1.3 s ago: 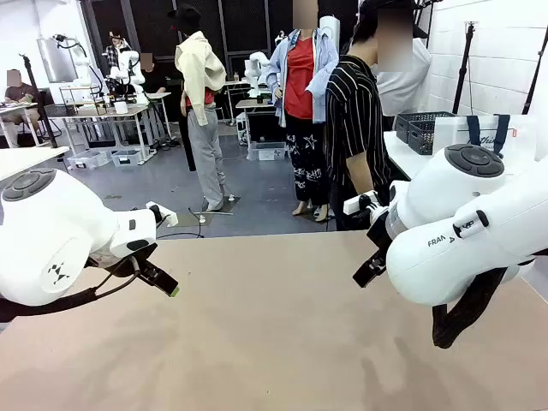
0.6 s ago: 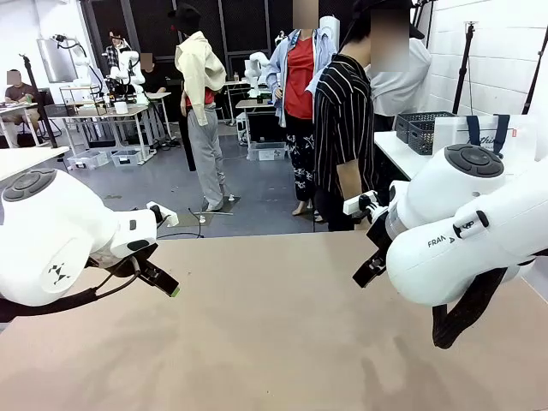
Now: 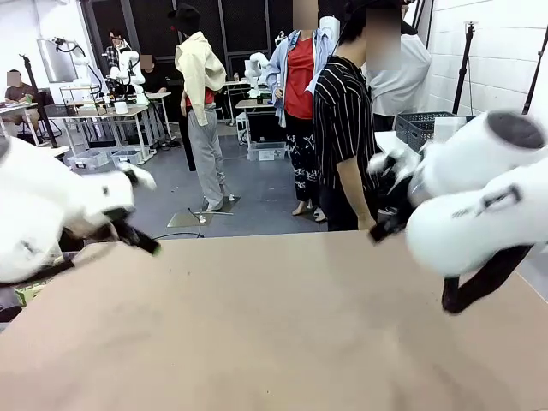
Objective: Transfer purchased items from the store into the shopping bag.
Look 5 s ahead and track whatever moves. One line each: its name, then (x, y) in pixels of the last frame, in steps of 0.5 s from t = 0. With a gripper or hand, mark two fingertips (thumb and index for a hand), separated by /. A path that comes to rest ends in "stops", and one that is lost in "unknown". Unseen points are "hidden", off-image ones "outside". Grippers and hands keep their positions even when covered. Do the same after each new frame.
white shopping bag with blue handles: (484, 149) (484, 149) (484, 149) (484, 149) (486, 147) (479, 141) (441, 123) (412, 123) (371, 133) (331, 144) (302, 166)
hand on the left: (378, 233)/(372, 242) (387, 216)/(383, 225) (395, 200)/(394, 208) (406, 182)/(408, 189) (430, 161)/(437, 165) (440, 142)/(451, 142) (400, 132)/(410, 130) (365, 133)/(375, 130) (326, 140)/(335, 138) (287, 148)/(295, 146) (278, 158)/(278, 160)
hand on the right: outside outside outside outside outside outside outside (364, 199)/(366, 205) (356, 210)/(359, 216) (348, 220)/(352, 226) (357, 228)/(360, 235)
robot's left gripper: (159, 256)/(130, 240) (46, 195)/(3, 189) outside (1, 206)/outside stops
robot's right gripper: (407, 225)/(374, 242) outside/(505, 169) outside outside stops

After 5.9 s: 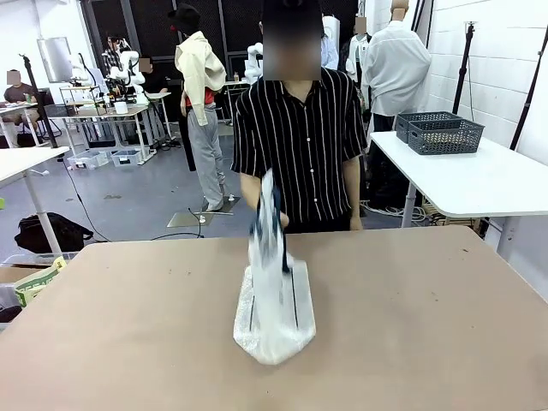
hand on the left: (287, 221)/(272, 223) (284, 222)/(268, 226) (256, 217)/(245, 229) (250, 233)/(243, 243) (244, 243)/(239, 251) (242, 243)/(238, 251) (265, 234)/(262, 242) (316, 212)/(316, 220) (367, 190)/(369, 198) outside outside
hand on the right: (352, 235)/(357, 244) (348, 235)/(353, 243) (347, 236)/(352, 245) (342, 238)/(347, 247) (337, 239)/(342, 247) (337, 234)/(342, 240) (339, 229)/(346, 234) outside outside outside outside
robot's left gripper: outside outside outside (22, 193)/outside (132, 157)/(97, 152) (184, 165)/(152, 160) (187, 163)/(155, 158) (260, 166)/(231, 160) (279, 185)/(253, 178) (291, 198)/(265, 191) (290, 210)/(265, 203)
robot's right gripper: outside outside outside outside/(537, 189) (472, 148)/(431, 150) (423, 167)/(387, 175) (425, 166)/(389, 174) (363, 180)/(330, 193) (343, 191)/(311, 207) (329, 205)/(297, 221) (323, 214)/(292, 230)

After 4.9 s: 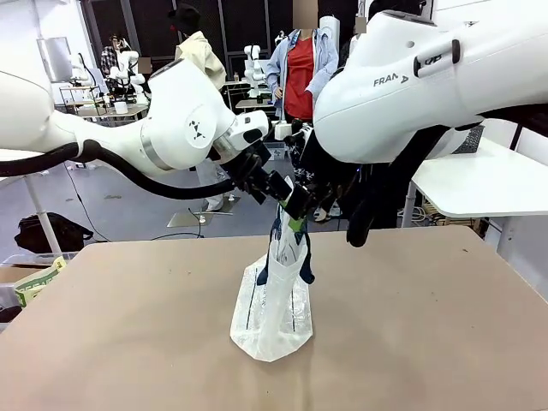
white shopping bag with blue handles: (276, 281) (276, 281) (274, 281) (273, 273) (273, 264) (268, 256) (255, 247) (251, 246) (255, 256) (254, 262) (254, 262)
dark gray plastic basket: (444, 136) (444, 136) (444, 136) (441, 138) (437, 139) (431, 140) (422, 139) (406, 145) (378, 160) (351, 177) (345, 197)
robot's left gripper: (291, 208)/(265, 202) (290, 209)/(265, 202) (288, 210)/(269, 205) (281, 212)/(275, 210) (267, 211)/(267, 211) (208, 208)/(208, 208) (163, 213)/(162, 213) (175, 211)/(174, 211) (204, 213)/(204, 213) stops
robot's right gripper: (324, 212)/(293, 227) (320, 222)/(290, 238) (311, 230)/(287, 243) (303, 237)/(295, 241) (303, 238)/(302, 238) (320, 227)/(319, 227) (334, 212)/(333, 212) (328, 218)/(327, 218) (307, 233)/(306, 234) stops

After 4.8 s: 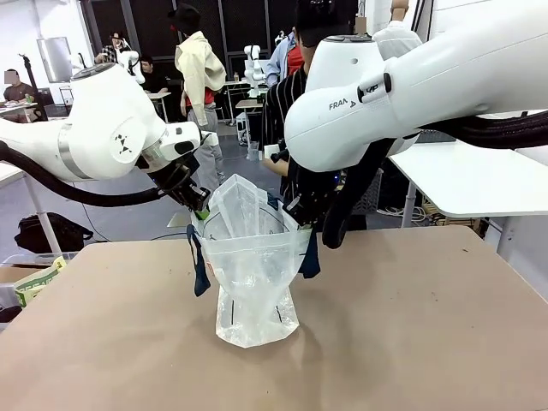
dark gray plastic basket: (342, 188) (349, 211) (355, 233) (360, 242) (364, 251) stops
brown spiral notebook: hidden hidden (342, 232) (344, 241) (347, 251) (348, 254) (348, 254) (350, 250) (351, 242) (353, 234) (335, 233)
yellow tape dispenser: hidden hidden (369, 220) (373, 230) (376, 239) (378, 243) (378, 243) hidden hidden hidden hidden
hand on the left: outside outside (315, 205)/(310, 214) (304, 211)/(299, 220) (294, 218)/(288, 227) (284, 220)/(279, 229) (283, 220)/(277, 229) (292, 216)/(289, 224) (308, 210)/(309, 216) (324, 204)/(329, 208) (323, 199)/(329, 203)
hand on the right: outside outside (382, 182)/(393, 204) (387, 192)/(398, 212) (391, 201)/(403, 221) (393, 205)/(405, 224) stops

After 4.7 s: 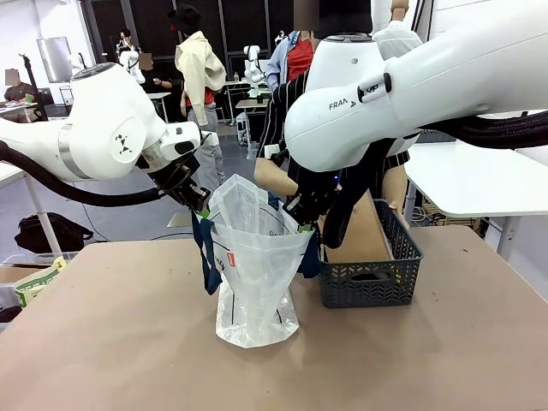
brown spiral notebook: (354, 230) (322, 235) (290, 240) (265, 243) stops
yellow and black tape measure: hidden hidden hidden (347, 246) (346, 246) (341, 247) (330, 249) stops
hand on the left: (330, 202)/(337, 205) (318, 197)/(324, 201) (306, 192)/(311, 198) (312, 198)/(313, 206) (375, 242)/(366, 253) (378, 254)/(379, 275) (374, 256)/(378, 276) outside outside outside (266, 190)/(255, 201)

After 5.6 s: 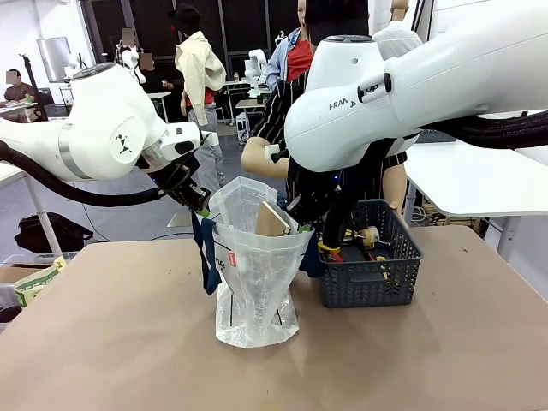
yellow tape dispenser: (369, 237) (369, 237) (371, 238) (373, 238) (372, 239) hidden (257, 187) hidden hidden hidden hidden
red-handled tool: (371, 256) (371, 256) (369, 256) (366, 254) (366, 250) hidden (246, 186) hidden hidden hidden hidden
yellow and black tape measure: (329, 248) (329, 248) (329, 248) (330, 252) (332, 258) stops
hand on the left: outside (365, 238)/(360, 250) (370, 227)/(363, 254) (371, 239)/(363, 252) (365, 221)/(356, 230) (344, 172)/(339, 181) (260, 182)/(242, 188) (278, 212)/(250, 219) (312, 192)/(311, 201) (362, 259)/(347, 264) (355, 263)/(342, 266)

